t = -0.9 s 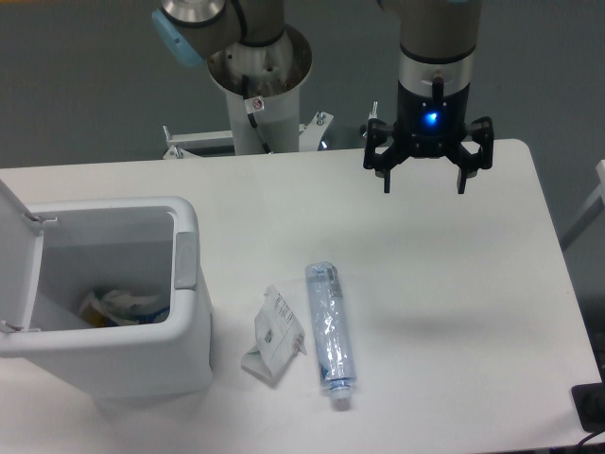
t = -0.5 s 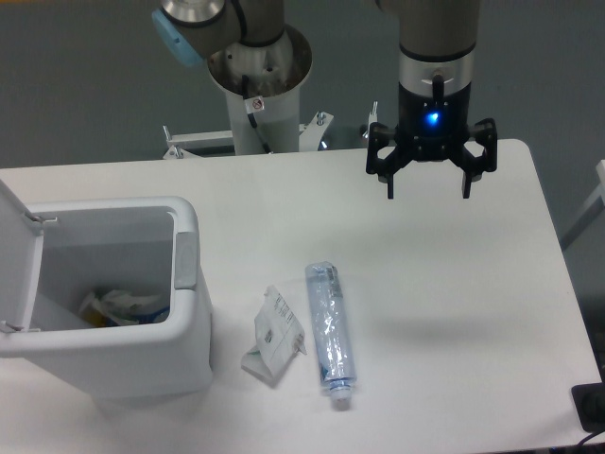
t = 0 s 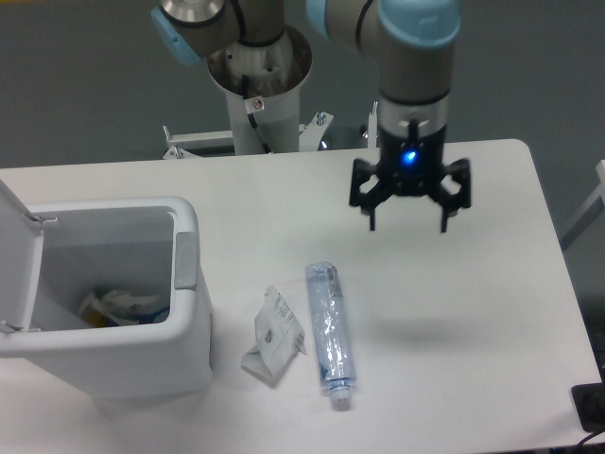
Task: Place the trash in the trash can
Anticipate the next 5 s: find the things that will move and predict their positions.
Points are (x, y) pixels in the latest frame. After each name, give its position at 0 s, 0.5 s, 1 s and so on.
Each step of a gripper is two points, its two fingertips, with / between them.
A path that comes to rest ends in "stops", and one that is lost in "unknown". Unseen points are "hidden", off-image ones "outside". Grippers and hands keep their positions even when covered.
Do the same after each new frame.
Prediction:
white plastic wrapper: (274, 339) (274, 339) (274, 339) (274, 339) (274, 339) (254, 358) (310, 406) (235, 326) (97, 280) (125, 300) (131, 305)
gripper: (441, 226)/(376, 224) (356, 281)/(303, 263) (301, 303)/(257, 275) (286, 322)/(243, 295) (277, 326)/(258, 315) (271, 327)/(271, 327) (320, 373)/(320, 373) (255, 284)/(255, 284) (120, 240)/(105, 234) (181, 233)/(101, 208) (355, 296)/(289, 294)

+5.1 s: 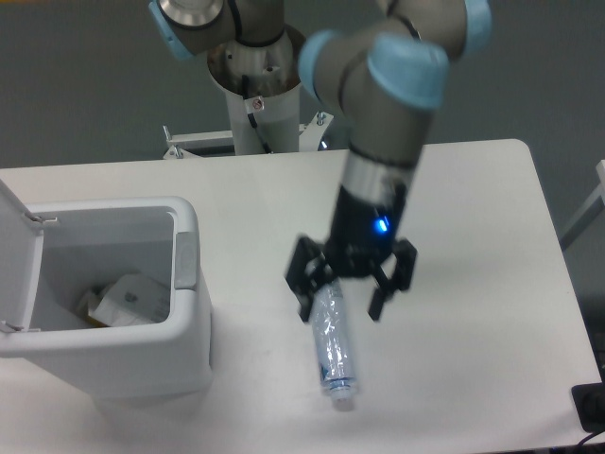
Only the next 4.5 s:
clear plastic bottle: (331, 333) (331, 333) (331, 333) (332, 333) (335, 334) (341, 342) (337, 350) (261, 313) (111, 290) (100, 288)
gripper: (368, 318)/(305, 318) (379, 359)/(323, 363) (370, 373)/(317, 376) (363, 369)/(318, 370) (355, 368)/(320, 368) (357, 369)/(323, 368) (393, 393)/(345, 392) (310, 333)/(248, 324) (118, 322)/(54, 302) (105, 317)/(14, 285)

